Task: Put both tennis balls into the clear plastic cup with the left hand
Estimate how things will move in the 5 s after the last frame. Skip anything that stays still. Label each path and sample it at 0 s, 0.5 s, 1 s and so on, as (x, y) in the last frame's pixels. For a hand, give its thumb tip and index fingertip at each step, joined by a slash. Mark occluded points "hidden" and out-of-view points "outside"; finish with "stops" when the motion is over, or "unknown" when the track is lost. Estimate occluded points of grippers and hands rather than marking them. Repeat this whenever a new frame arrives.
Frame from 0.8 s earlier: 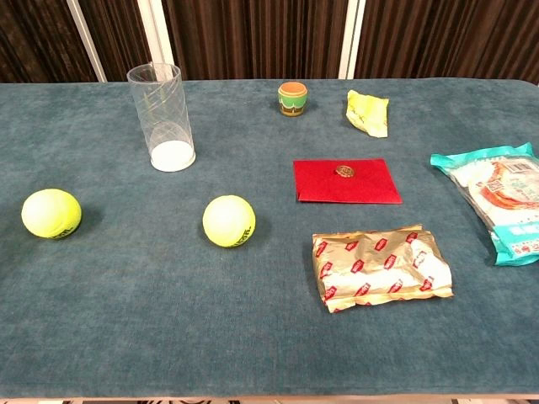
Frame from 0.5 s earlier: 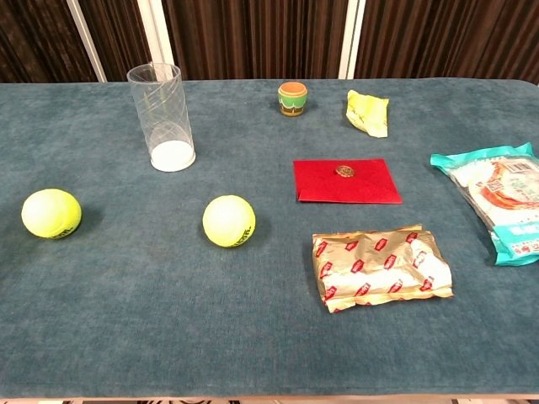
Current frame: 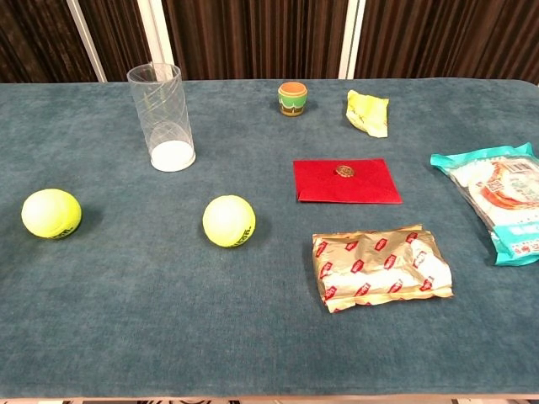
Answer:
yellow tennis ball: (51, 214) (51, 214) (51, 214) (51, 214) (53, 213) (49, 201) (32, 67) (92, 21) (124, 40) (147, 79) (170, 141)
left robot hand: outside outside outside (29, 243)/(94, 171) (42, 245)/(94, 195) (47, 226)/(83, 193) (37, 97)/(70, 56) (101, 48)/(125, 15) (127, 61)/(150, 26) (138, 77)/(163, 32) (143, 80)/(172, 25)

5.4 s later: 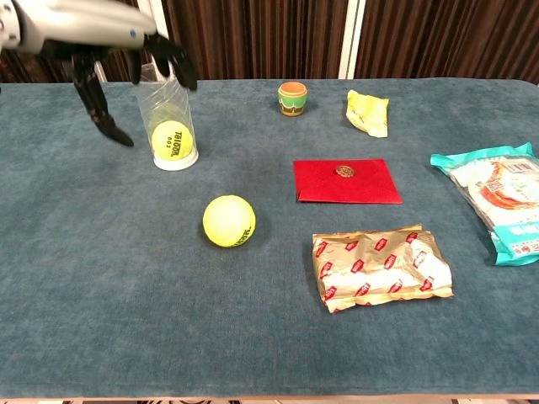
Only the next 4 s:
yellow tennis ball: (229, 221) (229, 221) (227, 222) (221, 221) (214, 166) (175, 86) (133, 11) (148, 62) (160, 97)
left robot hand: (132, 145)/(194, 89) (167, 230)/(231, 176) (201, 253)/(257, 204) (209, 249)/(251, 214) (207, 193)/(244, 160) (175, 113)/(204, 79) (139, 38)/(161, 2) (142, 66)/(167, 24) (144, 56)/(169, 11)

